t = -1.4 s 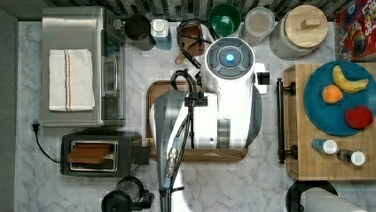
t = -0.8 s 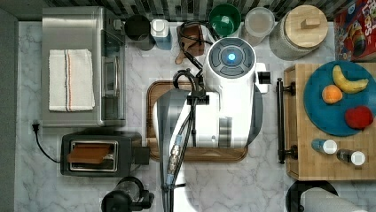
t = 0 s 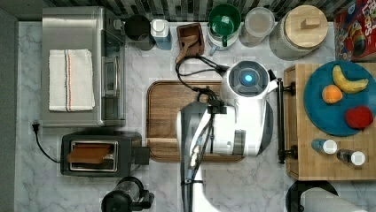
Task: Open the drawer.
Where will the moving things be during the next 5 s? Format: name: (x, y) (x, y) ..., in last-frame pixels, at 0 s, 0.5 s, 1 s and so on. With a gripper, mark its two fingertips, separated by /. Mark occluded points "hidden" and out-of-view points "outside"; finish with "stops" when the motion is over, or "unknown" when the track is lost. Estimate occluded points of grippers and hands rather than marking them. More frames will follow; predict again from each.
gripper: (248, 109)/(220, 103) (268, 123)/(240, 120) (302, 131)/(274, 125) (310, 128)/(282, 123) (305, 112)/(278, 107) (294, 108)/(268, 105) (287, 115)/(262, 112) (286, 117)/(262, 114) (285, 117)/(261, 114) (285, 117)/(262, 108) (279, 116)/(258, 106)

